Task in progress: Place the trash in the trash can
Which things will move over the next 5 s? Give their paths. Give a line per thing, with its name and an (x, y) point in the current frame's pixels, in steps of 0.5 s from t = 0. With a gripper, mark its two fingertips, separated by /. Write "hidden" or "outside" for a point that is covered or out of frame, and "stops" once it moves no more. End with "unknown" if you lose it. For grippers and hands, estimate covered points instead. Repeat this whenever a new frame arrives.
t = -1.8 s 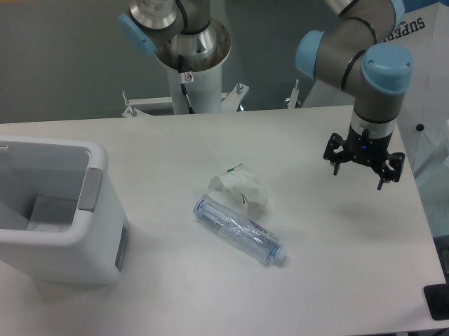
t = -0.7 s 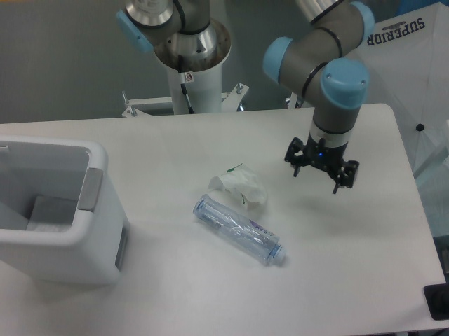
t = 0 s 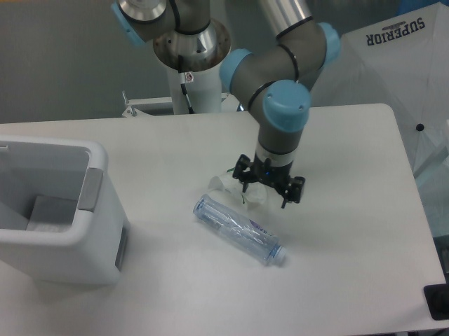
crumpled white plastic wrapper: (239, 188) (239, 188) (239, 188) (245, 183) (228, 170) (233, 168) (248, 171) (270, 178) (245, 171) (187, 159) (101, 142)
gripper: (282, 204)/(247, 190) (262, 204)/(227, 192) (264, 200)/(228, 191) (256, 203)/(235, 198) (246, 201)/(246, 201) (252, 201)/(252, 201) (272, 204)/(272, 204) (304, 210)/(304, 210) (299, 215)/(299, 215) (219, 198)/(219, 198) (109, 183)/(109, 183)

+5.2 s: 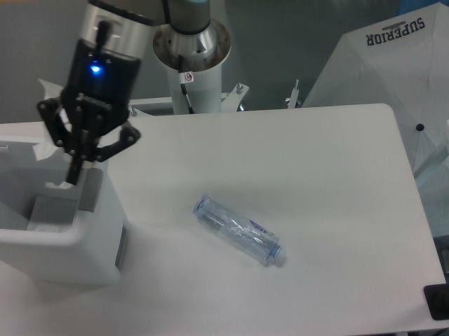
crumpled white plastic wrapper: (62, 134) (50, 175) (57, 211) (57, 216) stops
gripper: (73, 179)/(73, 179) (32, 202)/(28, 200) (63, 209)/(5, 184) (169, 215)/(110, 204) (264, 214)/(215, 215) (297, 228)/(257, 239) (305, 230)/(273, 249) (305, 237)/(279, 263) (294, 241)/(272, 267) (283, 247)/(267, 268) (281, 249)/(268, 267)

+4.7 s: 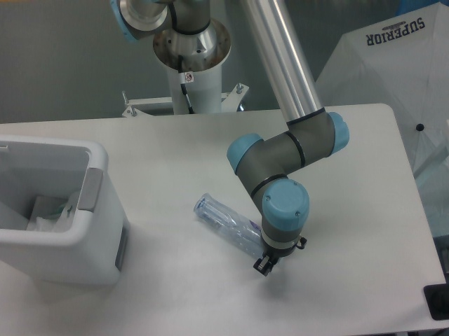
clear plastic bottle: (239, 230) (239, 229) (242, 230) (243, 235) (229, 241) (202, 242) (169, 236) (87, 211) (20, 194) (28, 199) (48, 205)
gripper: (282, 248)/(268, 268) (281, 251)/(270, 266) (283, 254)/(277, 263) (287, 263)/(284, 267) (279, 277)/(274, 282) (249, 280)/(243, 283) (210, 276)/(201, 278) (86, 246)/(73, 245) (8, 231)/outside outside (13, 239)/outside

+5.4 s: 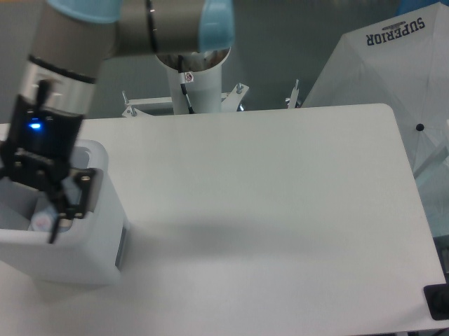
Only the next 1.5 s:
clear plastic bottle: (58, 210) (66, 215) stops
gripper: (34, 239)/outside (200, 242)/(133, 232) (331, 231)/(277, 226) (367, 228)/(320, 220)

